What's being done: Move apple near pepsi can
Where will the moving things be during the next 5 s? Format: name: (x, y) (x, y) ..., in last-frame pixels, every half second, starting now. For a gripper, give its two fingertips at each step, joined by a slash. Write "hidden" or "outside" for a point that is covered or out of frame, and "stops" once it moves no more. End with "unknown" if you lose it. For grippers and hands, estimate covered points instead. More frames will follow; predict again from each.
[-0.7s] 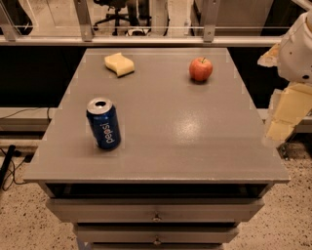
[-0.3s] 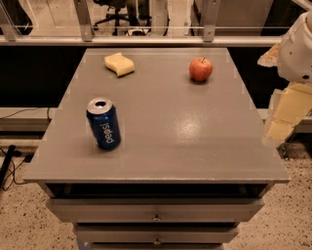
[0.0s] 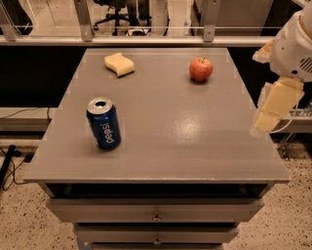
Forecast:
robot gripper: (255, 134)/(253, 58) (231, 117)/(242, 53) (213, 101)/(233, 49) (199, 87)/(226, 45) (188, 76)/(218, 43) (186, 74)/(215, 45) (183, 72)/(213, 46) (184, 73)/(207, 52) (188, 70)/(197, 59) (186, 70)/(194, 59) (185, 68)/(192, 56)

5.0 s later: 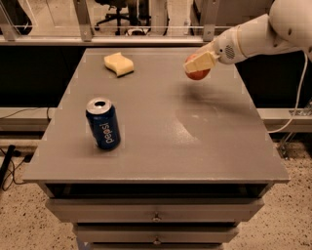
red apple: (197, 67) (194, 71) (191, 76) (171, 90) (153, 103) (146, 110) (138, 116) (136, 119) (133, 122) (131, 124) (131, 125)
robot gripper: (185, 68)/(192, 56) (182, 73)/(189, 58) (178, 79)/(186, 61) (160, 95)/(165, 73) (141, 109)/(145, 85) (134, 117)/(137, 91) (127, 125)/(130, 98) (125, 128)/(127, 101) (123, 132)/(125, 104) (123, 138)/(126, 101) (134, 142)/(138, 88)

